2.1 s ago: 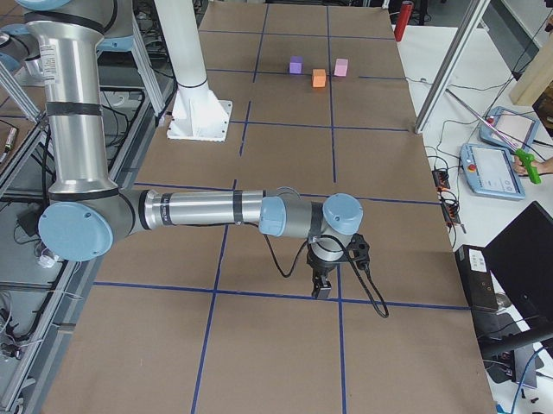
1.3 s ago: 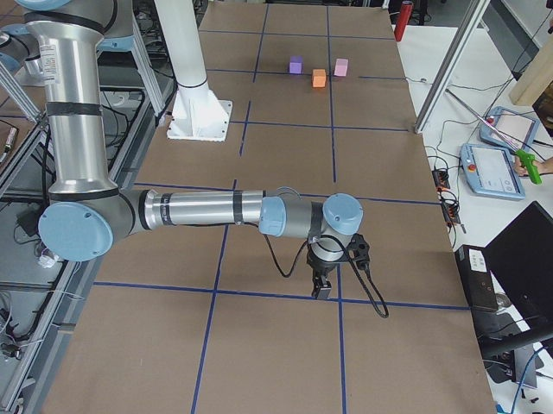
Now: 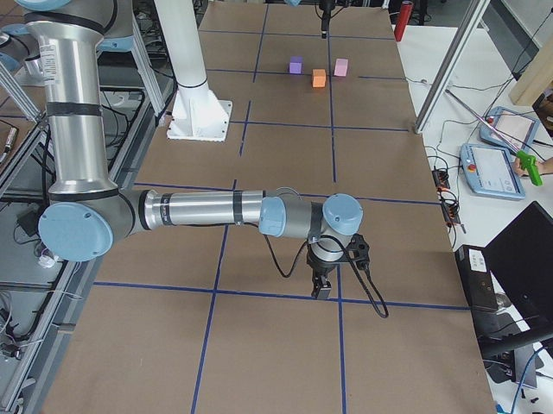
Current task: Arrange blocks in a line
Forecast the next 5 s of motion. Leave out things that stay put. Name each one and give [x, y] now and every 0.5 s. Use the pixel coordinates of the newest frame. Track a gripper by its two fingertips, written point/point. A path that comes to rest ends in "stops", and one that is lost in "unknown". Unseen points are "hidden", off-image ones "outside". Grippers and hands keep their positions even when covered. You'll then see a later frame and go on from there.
orange block: [319, 78] [319, 78] [319, 78] [319, 78] [319, 78] [319, 78] [319, 78] [319, 78] [320, 77] [321, 73] [323, 68]
robot's left gripper: [323, 33]/[321, 41] [321, 51]/[319, 60] [317, 58]/[318, 67] [314, 66]/[315, 75] [312, 71]/[313, 80] [310, 76]/[312, 84] [312, 79]/[313, 87] [314, 78]/[315, 87] [314, 78]/[316, 86] [316, 79]/[317, 85] [319, 68]/[320, 73]

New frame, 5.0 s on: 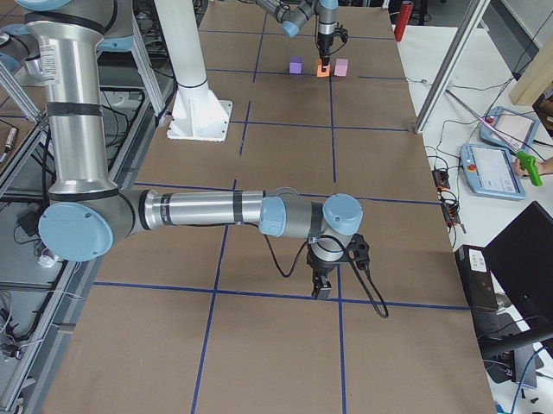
orange block: [323, 69] [327, 52] [331, 35] [332, 34] [329, 42] [324, 51] [320, 58] [319, 60] [318, 63] stops
robot's left gripper: [319, 69]/[320, 74] [321, 48]/[322, 54] [329, 31]/[330, 37] [328, 33]/[328, 39] [328, 41]/[328, 47] [319, 55]/[320, 60] [317, 59]/[317, 65] [316, 61]/[316, 67] [315, 64]/[315, 70] stops

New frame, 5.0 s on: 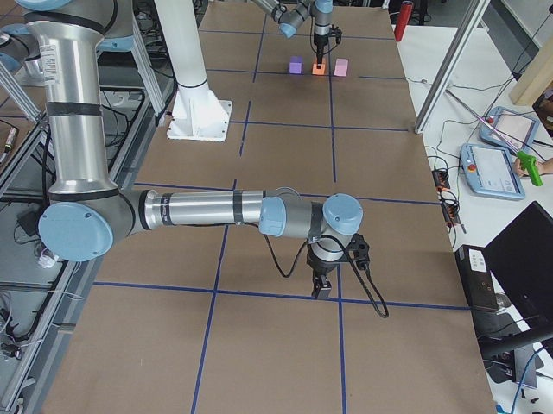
robot's left gripper: [316, 65]/[315, 72] [316, 63]/[315, 72] [315, 59]/[314, 68] [322, 38]/[320, 48] outside/[324, 9] outside stops

